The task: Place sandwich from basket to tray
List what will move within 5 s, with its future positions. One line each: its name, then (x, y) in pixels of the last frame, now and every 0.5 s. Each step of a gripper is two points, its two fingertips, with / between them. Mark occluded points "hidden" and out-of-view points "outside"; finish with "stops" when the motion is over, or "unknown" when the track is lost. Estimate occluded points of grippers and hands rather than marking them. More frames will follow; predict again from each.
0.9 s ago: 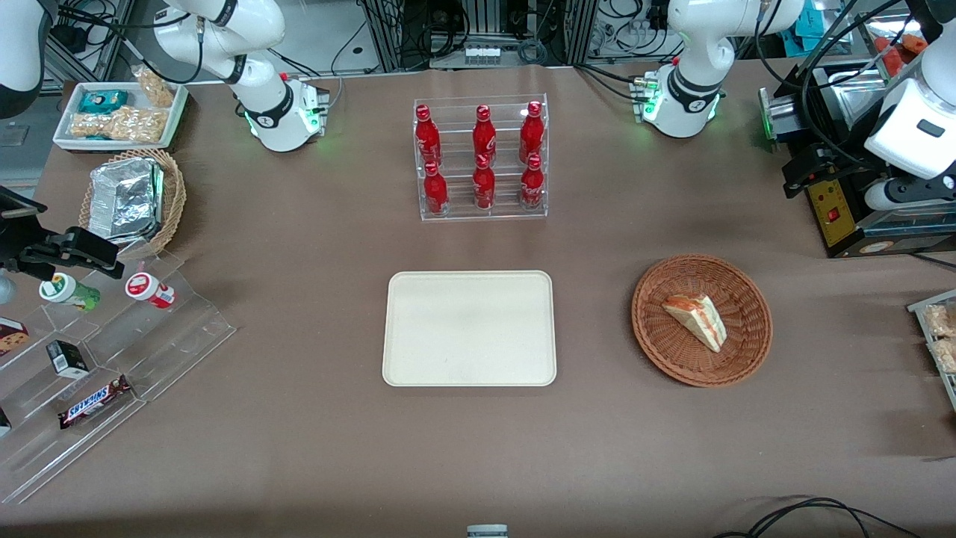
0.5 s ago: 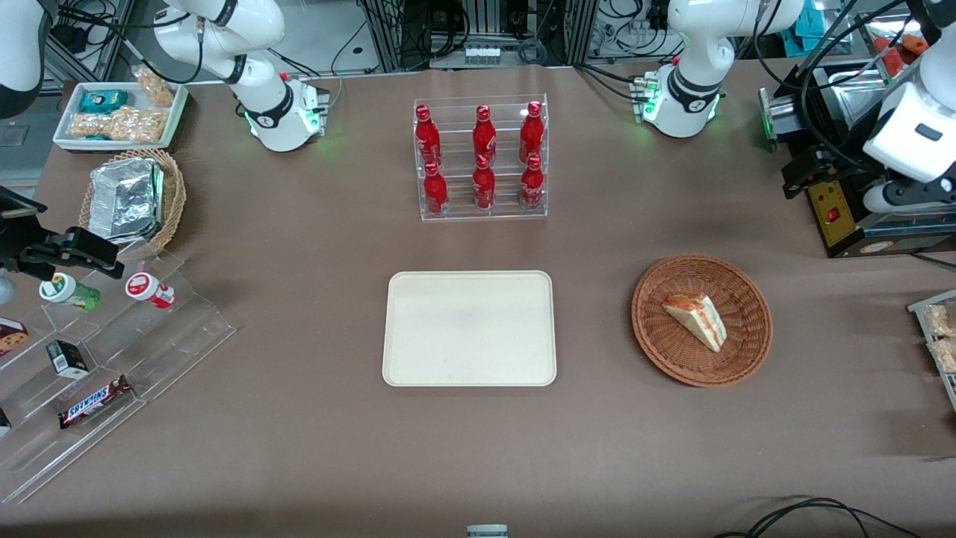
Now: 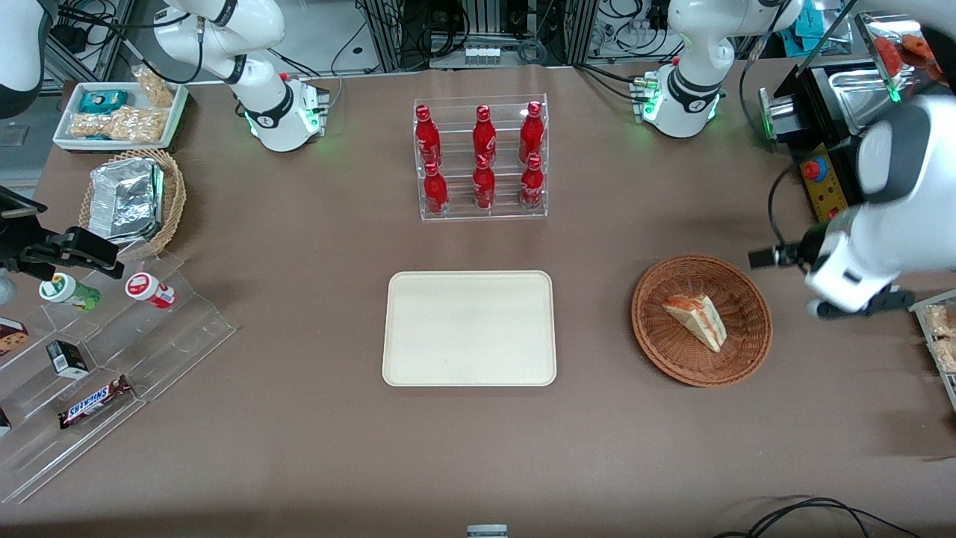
triangular sandwich: (698, 320) (698, 320) (698, 320) (698, 320) (690, 320) (667, 320) (576, 315) (502, 314) (480, 311) (472, 309) (472, 309)
gripper: (754, 261)/(806, 253) (727, 313)/(764, 290) (700, 337)/(725, 306) (689, 326)/(714, 297) (689, 316)/(700, 304) (670, 313)/(676, 308) (576, 285)/(583, 284) (490, 291)/(496, 290) (483, 295)/(490, 295) (465, 295)/(480, 294) (460, 309)/(500, 303)

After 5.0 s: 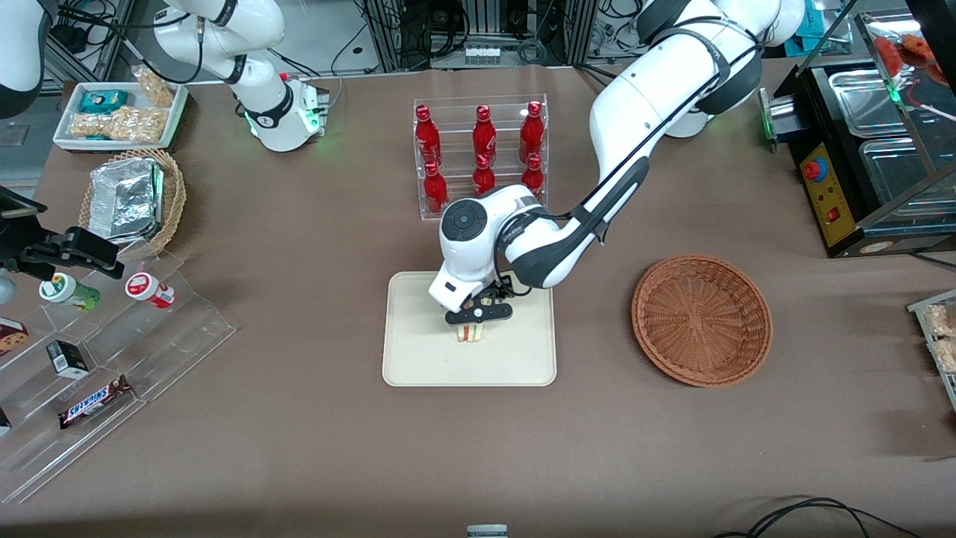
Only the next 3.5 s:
gripper: (459, 308)/(499, 302) (511, 317)/(557, 301) (664, 299)/(715, 282) (780, 271)/(837, 253) (815, 209)/(874, 189) (797, 185)/(858, 167) (802, 213)/(861, 196) (790, 211)/(854, 202)

